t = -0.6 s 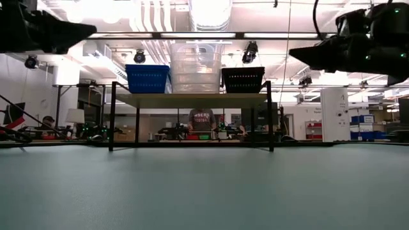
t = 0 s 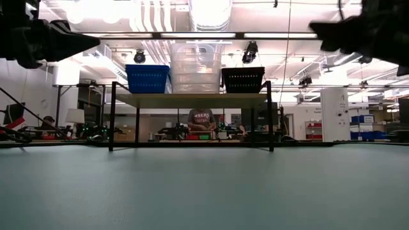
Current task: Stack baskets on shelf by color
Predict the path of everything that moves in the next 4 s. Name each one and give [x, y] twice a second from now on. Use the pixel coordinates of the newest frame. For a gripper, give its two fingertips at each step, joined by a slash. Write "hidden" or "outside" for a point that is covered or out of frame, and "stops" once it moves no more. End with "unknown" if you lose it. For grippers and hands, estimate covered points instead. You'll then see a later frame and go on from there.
robot's left gripper: [98, 45]/[98, 46] [99, 53]/[99, 53] [100, 58]/[100, 58] stops
robot's right gripper: [310, 25]/[310, 25] outside outside outside stops

